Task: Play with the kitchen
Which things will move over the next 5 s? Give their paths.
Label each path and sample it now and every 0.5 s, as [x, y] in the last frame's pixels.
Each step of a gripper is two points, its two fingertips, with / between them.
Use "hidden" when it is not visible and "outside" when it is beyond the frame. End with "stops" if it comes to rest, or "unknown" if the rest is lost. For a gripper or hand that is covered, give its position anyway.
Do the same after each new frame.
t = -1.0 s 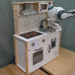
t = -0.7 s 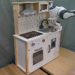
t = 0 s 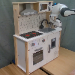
small steel pot: [52, 25] [51, 26] [49, 26] [48, 27] [48, 28] [48, 29] [47, 29] [46, 30] [45, 30] [45, 30] [45, 30]
gripper: [55, 27]/[55, 27] [52, 28]/[52, 28] [52, 28]/[52, 28] [52, 28]/[52, 28] [52, 29]/[52, 29] [51, 30]/[51, 30] [50, 30]/[50, 30] [49, 31]/[49, 31] [49, 31]/[49, 31] [48, 31]/[48, 31] [47, 31]/[47, 31]

